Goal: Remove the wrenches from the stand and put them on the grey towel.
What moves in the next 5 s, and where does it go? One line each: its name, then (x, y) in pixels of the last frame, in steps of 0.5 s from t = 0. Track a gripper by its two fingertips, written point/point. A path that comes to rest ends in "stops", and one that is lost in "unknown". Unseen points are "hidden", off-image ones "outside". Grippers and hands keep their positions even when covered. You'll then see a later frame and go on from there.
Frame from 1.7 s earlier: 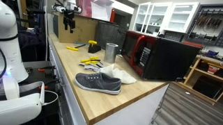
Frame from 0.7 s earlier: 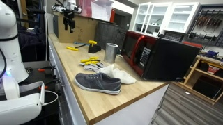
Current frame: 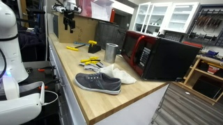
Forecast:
gripper: (72, 33)/(67, 30) (72, 33)/(67, 30) (74, 33)/(69, 30) (81, 34)/(78, 31) (88, 34)/(87, 31) (90, 35)/(91, 32) (92, 38)/(94, 35) (92, 40)/(94, 37) (93, 42)/(94, 40) (94, 42)/(94, 42) (93, 39)/(93, 38)

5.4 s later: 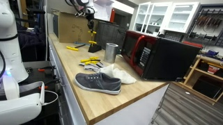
yellow T-handle wrench: (92, 35) (94, 27) (93, 34) (91, 42) (92, 47) (97, 49) (96, 58) (95, 60) stops
gripper: (92, 32)/(92, 32) (94, 24)/(94, 23) (90, 27)/(90, 27) (89, 39)/(89, 40) (94, 41)/(94, 42) (97, 44)/(97, 45) (97, 47)/(96, 48) (95, 42)/(95, 41) (92, 31)/(92, 28) stops

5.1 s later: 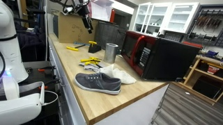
gripper: (91, 33)/(92, 30) (91, 33)/(92, 30) (91, 33)/(92, 30) (91, 33)/(92, 30) (91, 33)/(92, 29) (92, 35)/(94, 31) (96, 38)/(98, 33) (96, 39)/(97, 35) (96, 41)/(97, 36) (95, 44)/(96, 40) (93, 45)/(95, 41)

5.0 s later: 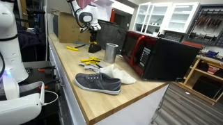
yellow T-handle wrench: (92, 44) (92, 44) (92, 44) (92, 44) (93, 44) (92, 42) (91, 40) (89, 41) (88, 43) (89, 39) (92, 40)
black wrench stand: (94, 49) (94, 49) (94, 49) (94, 49) (94, 48) (93, 47) (91, 47) (89, 49) (88, 51) stops
gripper: (93, 45)/(95, 41) (94, 45)/(97, 41) (93, 45)/(96, 42) (92, 45)/(95, 42) (92, 45)/(94, 44) (92, 44)/(93, 44) (91, 42)/(91, 41) (89, 42)/(89, 42) (88, 45)/(88, 45) (89, 41)/(89, 41) (94, 38)/(93, 38)

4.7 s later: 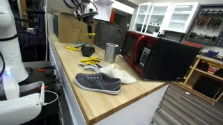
yellow T-handle wrench: (90, 37) (92, 41) (95, 45) (97, 50) (93, 56) (91, 60) stops
gripper: (91, 39)/(91, 39) (94, 41)/(93, 41) (96, 48)/(95, 48) (98, 51)/(98, 51) (97, 53)/(96, 54) (94, 45)/(93, 44) (94, 30)/(94, 28) (91, 30)/(91, 26) (85, 28)/(85, 26) (83, 22)/(81, 20) unknown

